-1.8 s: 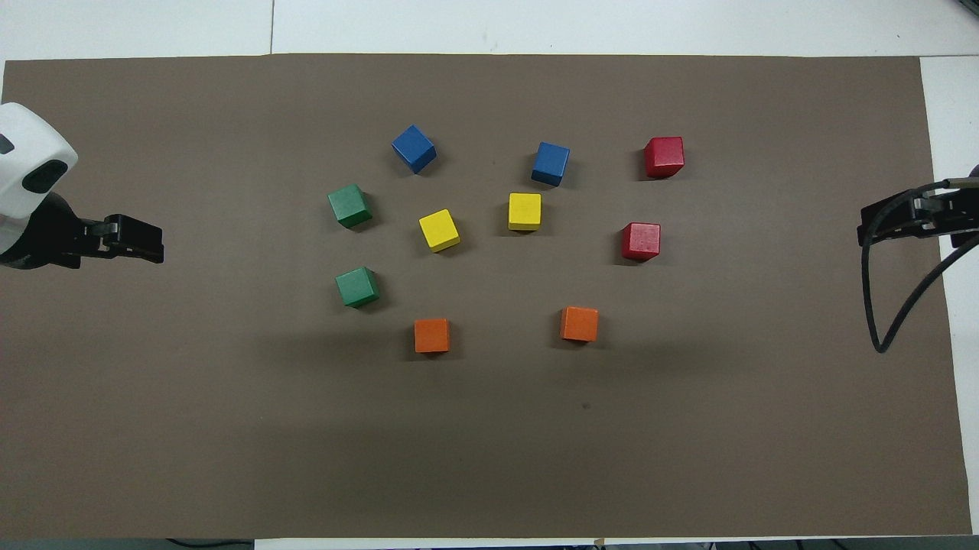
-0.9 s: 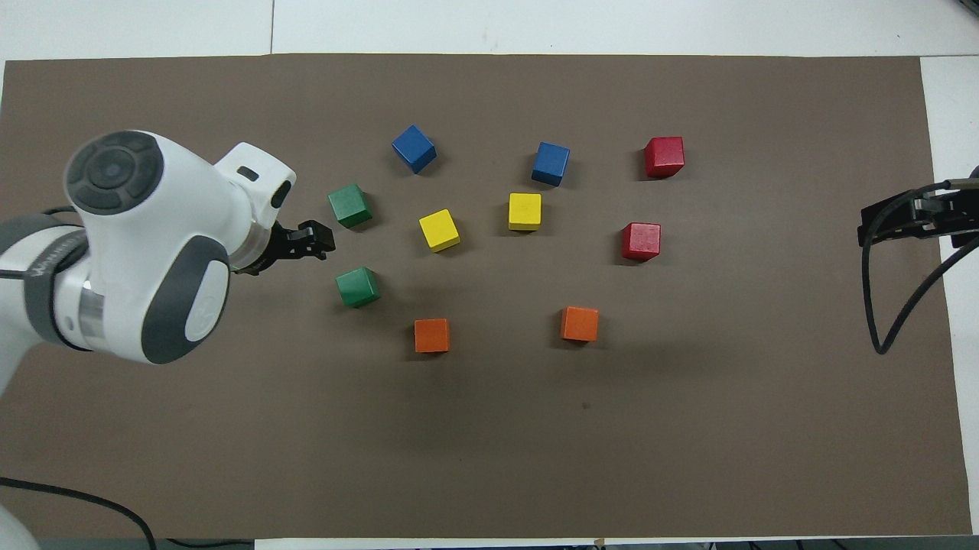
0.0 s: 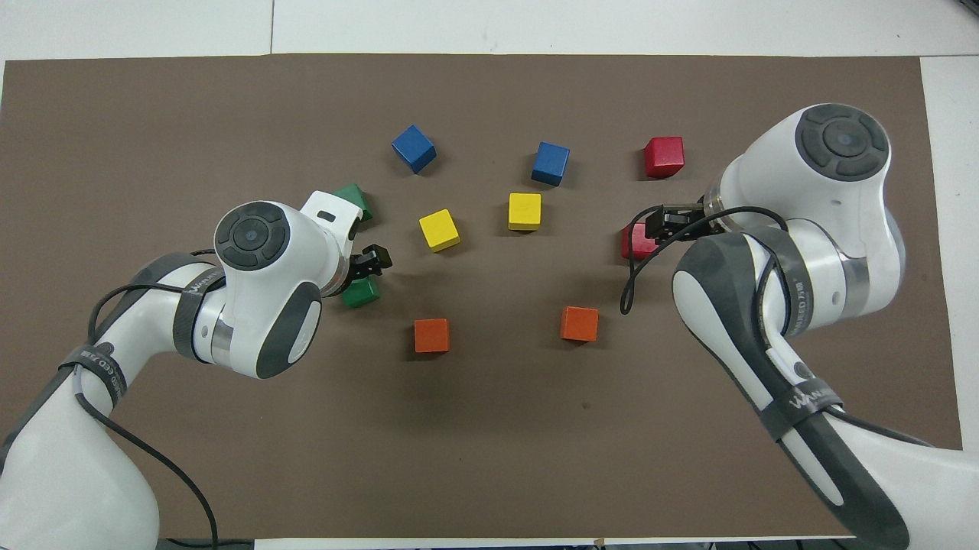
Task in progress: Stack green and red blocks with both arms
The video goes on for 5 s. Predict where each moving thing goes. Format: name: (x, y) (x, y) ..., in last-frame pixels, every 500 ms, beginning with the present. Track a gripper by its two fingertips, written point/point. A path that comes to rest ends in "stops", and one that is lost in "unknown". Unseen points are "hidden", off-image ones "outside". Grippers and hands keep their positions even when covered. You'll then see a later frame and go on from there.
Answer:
green block: (358, 287) (358, 287) (282, 266) (194, 248) (211, 252) stops
green block: (350, 206) (350, 206) (350, 206) (350, 206) (350, 206) (350, 206) (350, 206) (350, 206) (339, 209) (296, 211) (217, 224)
red block: (641, 241) (641, 241) (641, 241) (641, 241) (645, 241) (750, 220) (762, 214) stops
robot's left gripper: (373, 266)/(323, 287) (370, 277)/(341, 289) (267, 250)/(234, 254) (216, 243)/(185, 245) (226, 246)/(193, 248) (237, 214)/(183, 224) (365, 172)/(315, 196) (366, 176)/(318, 200) (364, 190)/(329, 206) (301, 195)/(268, 202) (201, 227)/(166, 230)
robot's right gripper: (725, 241)/(663, 236) (694, 231)/(637, 227) (672, 233)/(618, 229) (667, 243)/(618, 239) (659, 242)/(629, 240) (767, 216)/(735, 216) (777, 214)/(747, 213) (782, 209)/(735, 209) (735, 173)/(675, 174) (713, 150)/(656, 152) (706, 142)/(651, 144)

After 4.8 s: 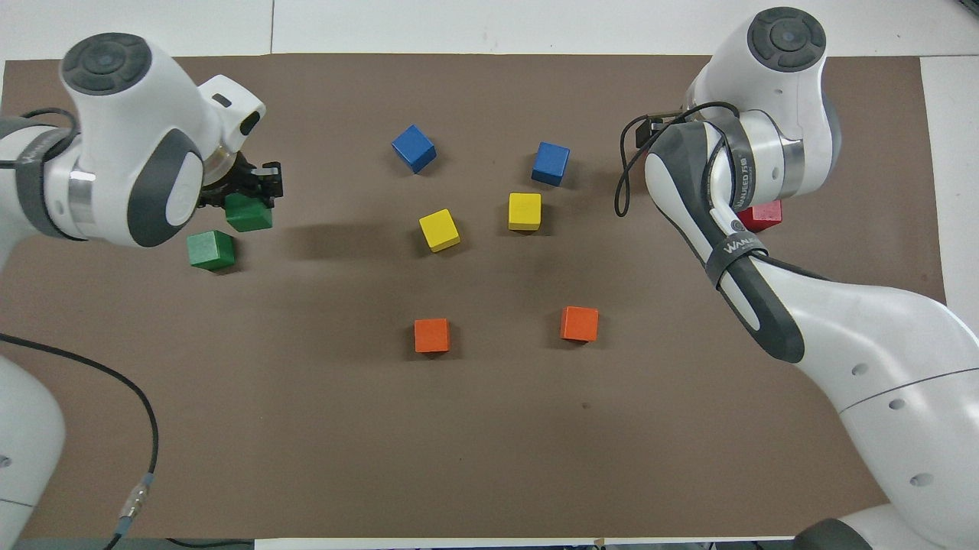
green block: (248, 211) (180, 242) (188, 246) stops
robot's left gripper: (219, 217)/(183, 220) (204, 233)/(171, 236) (208, 234)/(175, 238) (206, 235)/(173, 240) (208, 235)/(175, 240) (212, 230)/(156, 240) (163, 254)/(94, 265) (167, 263)/(96, 273) (171, 263)/(100, 271) (165, 255)/(92, 263) (157, 256)/(81, 264)
robot's right gripper: (707, 140)/(651, 142) (703, 142)/(649, 143) (694, 136)/(641, 136) (680, 144)/(639, 145) (675, 150)/(645, 151) (765, 155)/(731, 158) (788, 183)/(756, 184) (786, 187)/(753, 188) (782, 186)/(750, 186) (793, 185)/(739, 184) (823, 181)/(763, 180)

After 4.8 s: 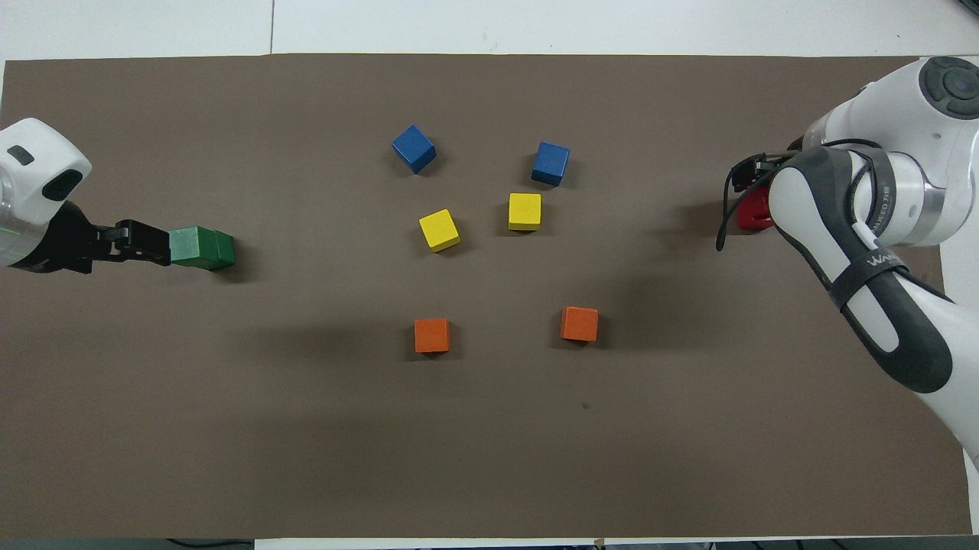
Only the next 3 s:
robot's left gripper: (158, 255)/(83, 263) (159, 259)/(82, 266) (145, 261)/(65, 269) (138, 263)/(58, 272) (137, 244)/(55, 252) stops
robot's right gripper: (800, 184)/(744, 183) (877, 193)/(807, 192) (946, 242)/(863, 241) (960, 263)/(875, 262) (972, 241)/(879, 246) (962, 230)/(872, 231) (953, 228)/(865, 228)

